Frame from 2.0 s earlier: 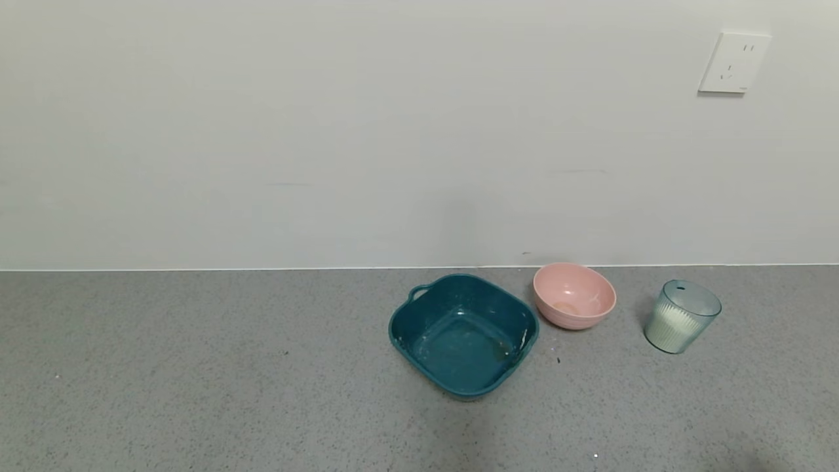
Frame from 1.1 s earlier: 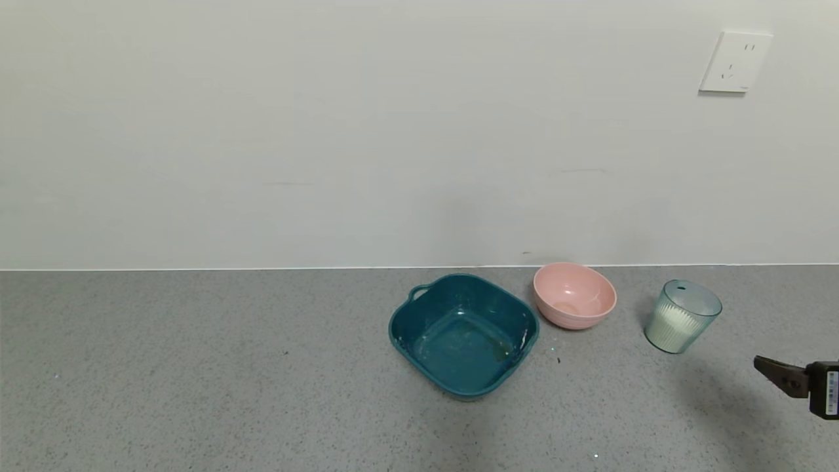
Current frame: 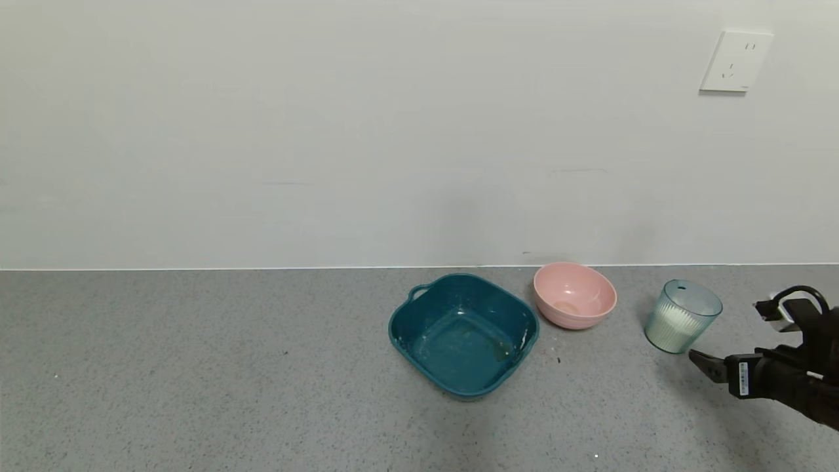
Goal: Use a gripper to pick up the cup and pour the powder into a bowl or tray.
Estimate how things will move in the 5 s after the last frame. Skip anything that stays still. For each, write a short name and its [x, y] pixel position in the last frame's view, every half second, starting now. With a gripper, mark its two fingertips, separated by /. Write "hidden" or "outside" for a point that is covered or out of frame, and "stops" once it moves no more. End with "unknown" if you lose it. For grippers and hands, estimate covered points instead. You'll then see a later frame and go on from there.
translucent ribbed cup: [682, 316] [682, 316] [682, 316] [682, 316] [682, 316] [684, 314] [686, 301] [687, 269] [682, 235] [667, 228] [652, 223]
robot's right gripper: [696, 354]/[759, 352] [676, 339]/[734, 335] [662, 328]/[718, 324] [658, 320]/[712, 316] [659, 319]/[705, 315] [661, 319]/[702, 316] [662, 305]/[704, 302] [662, 273]/[706, 267] [657, 243]/[702, 229] [644, 244]/[685, 220] [641, 241]/[675, 209]

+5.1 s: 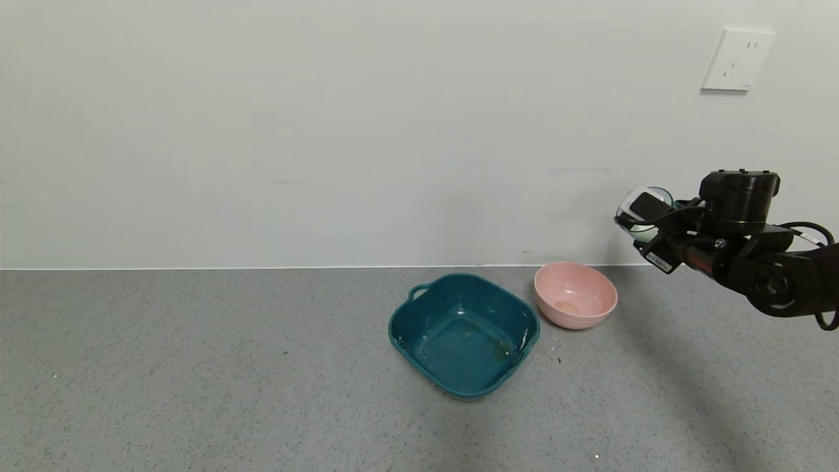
translucent ribbed cup: [650, 223] [638, 222] [626, 222] [619, 231] [619, 242] [620, 244] stops
robot's right gripper: [642, 240]/[675, 207] [644, 233]/[667, 194] [629, 237]/[644, 197] [624, 245]/[631, 206] [624, 258]/[622, 221] [628, 259]/[619, 223] [627, 264]/[615, 229] [624, 264]/[613, 229] [624, 265]/[617, 229] [618, 263]/[621, 225] [620, 267]/[635, 229]

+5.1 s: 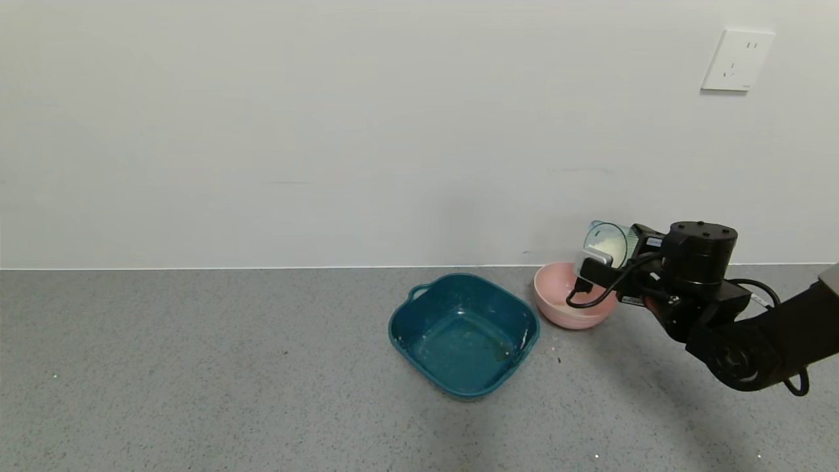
translucent ribbed cup: [619, 250] [632, 253] [640, 258] [649, 275] [658, 296] [660, 311] [658, 324] [659, 331] [659, 335] stops
robot's right gripper: [622, 267]/[639, 228] [628, 272]/[658, 237] [627, 272]/[667, 244] [629, 284]/[675, 266] [639, 305]/[686, 292] [640, 320]/[686, 308] [639, 333]/[684, 321] [639, 339]/[684, 328] [637, 342]/[686, 330] [635, 343]/[689, 329] [636, 346]/[693, 331]

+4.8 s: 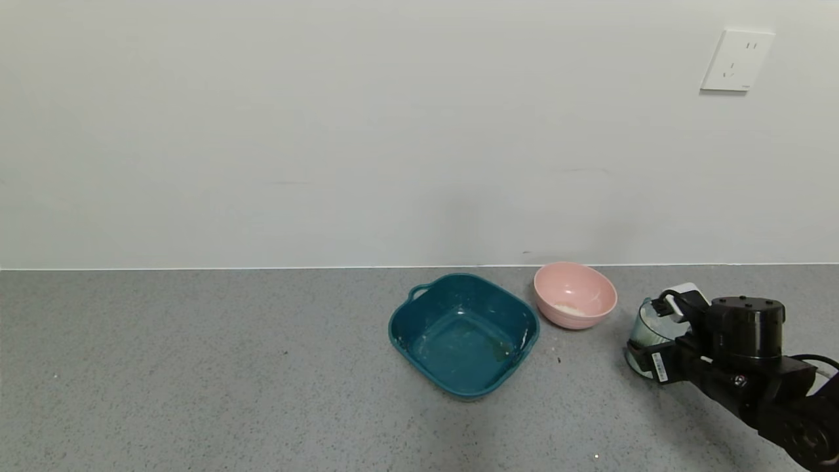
robot's right gripper: [634, 344]/[691, 330] [639, 344]/[698, 330] [650, 341]/[714, 326] [672, 338]/[743, 323] [701, 349]/[782, 334] [747, 372]/outside [817, 408]/outside outside outside outside outside

